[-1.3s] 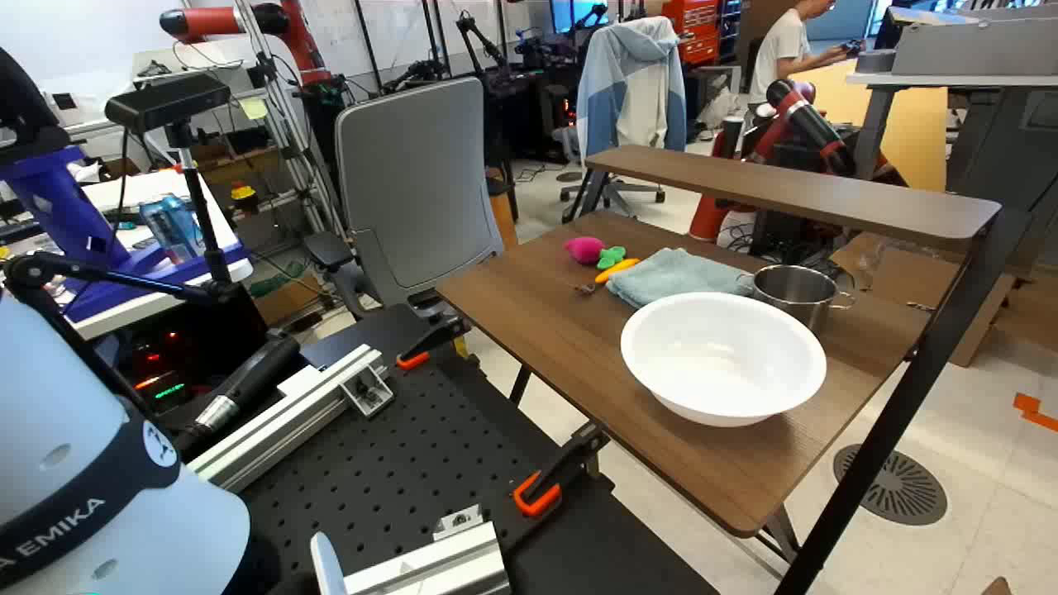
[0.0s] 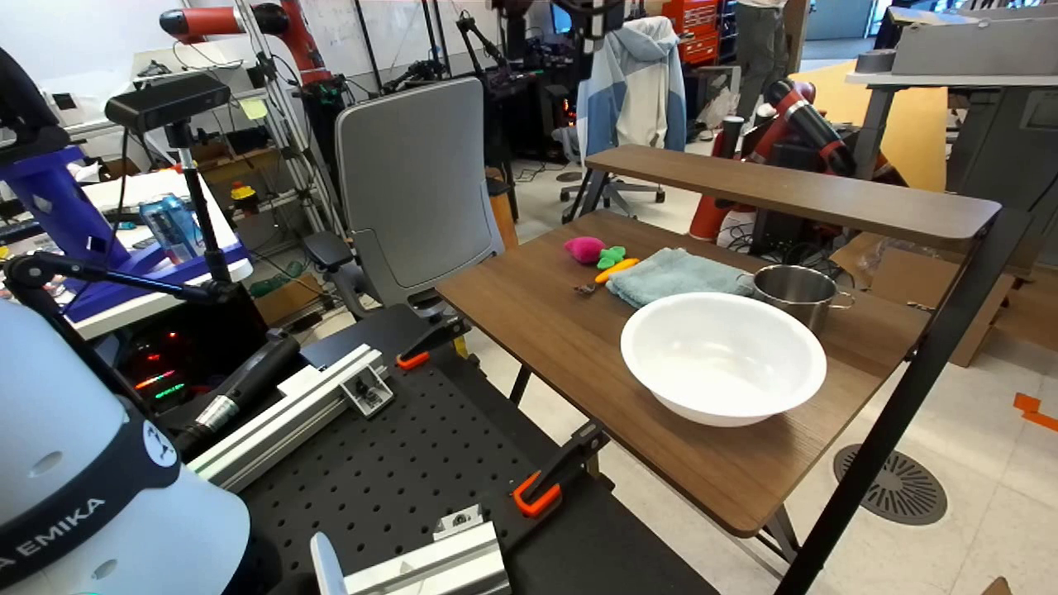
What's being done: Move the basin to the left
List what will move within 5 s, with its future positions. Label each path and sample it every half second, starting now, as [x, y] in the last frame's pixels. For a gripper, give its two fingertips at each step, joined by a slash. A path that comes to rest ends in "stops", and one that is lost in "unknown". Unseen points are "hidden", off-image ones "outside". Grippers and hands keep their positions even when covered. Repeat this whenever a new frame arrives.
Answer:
white plastic basin: [722, 359] [722, 359] [722, 359] [722, 359] [722, 359] [722, 359] [720, 357] [718, 354] [725, 345] [713, 311] [652, 268]
gripper: [580, 78]/[519, 60] [665, 165]/[599, 136] [769, 242]/[682, 198] [835, 335]/[735, 279] [860, 390]/[759, 328] [836, 413]/[749, 351] [800, 420]/[738, 368] [785, 403]/[764, 386] [790, 395]/[783, 389] [793, 365]/[786, 359] [719, 296]/[712, 292]

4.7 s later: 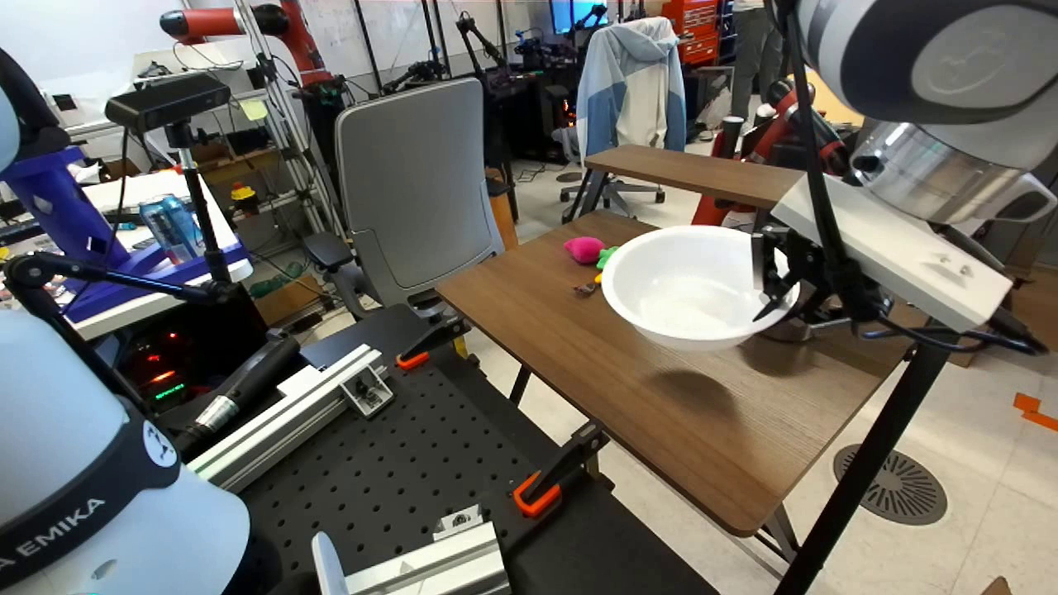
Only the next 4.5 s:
white plastic basin: [701, 288] [609, 250] [553, 245] [518, 249] [507, 258] [506, 271] stops
gripper: [768, 330]/[762, 325] [671, 277]/[665, 274] [608, 266]/[603, 263] [572, 266]/[567, 263] [557, 271]/[552, 269] [556, 286]/[550, 282] [572, 290]/[541, 275] [591, 273]/[543, 251] [591, 249]/[540, 229] [590, 250]/[540, 229]

